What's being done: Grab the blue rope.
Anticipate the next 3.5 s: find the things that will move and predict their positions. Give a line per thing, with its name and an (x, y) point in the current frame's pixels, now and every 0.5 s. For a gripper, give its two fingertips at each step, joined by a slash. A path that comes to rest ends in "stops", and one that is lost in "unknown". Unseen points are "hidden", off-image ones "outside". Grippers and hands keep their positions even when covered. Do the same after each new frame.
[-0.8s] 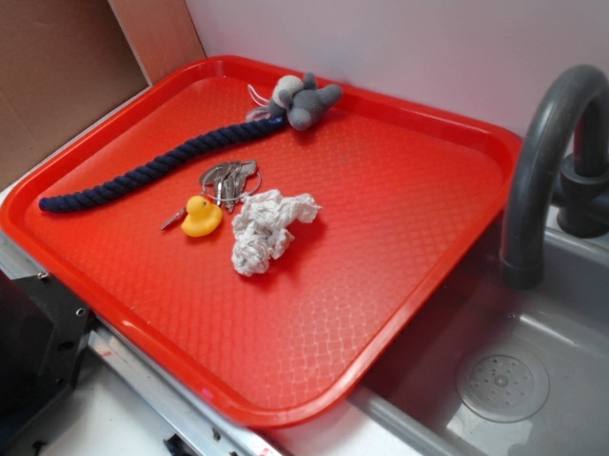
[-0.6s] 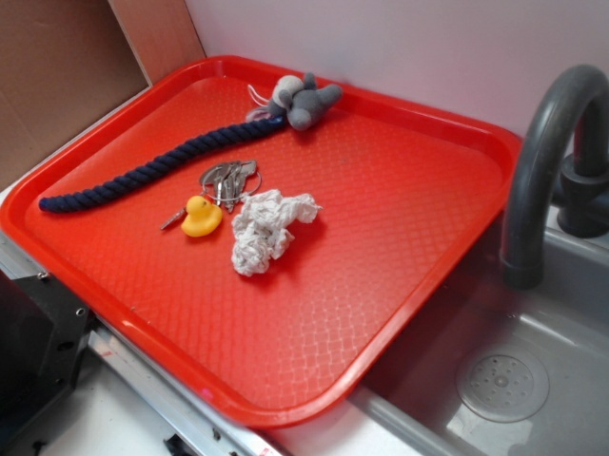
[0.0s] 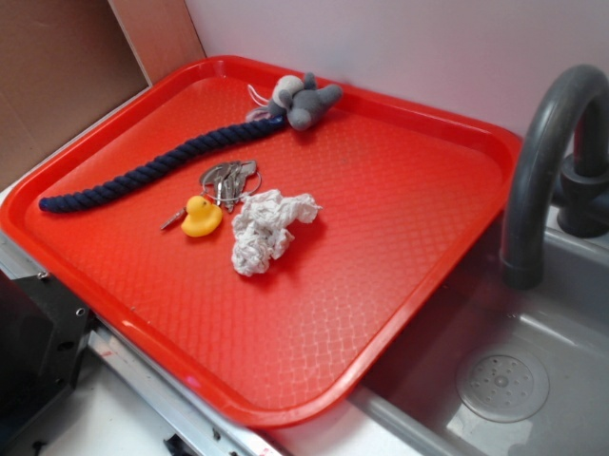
blue rope: (162, 165) (162, 165) (162, 165) (162, 165) (163, 167) (165, 170) (150, 157) (116, 128)
robot's right gripper: outside outside/(10, 94) (32, 96)/(60, 128) (78, 127)/(106, 159) (118, 168)/(140, 198) (142, 183)/(157, 209) (141, 191)/(149, 207) (76, 134)/(89, 146)

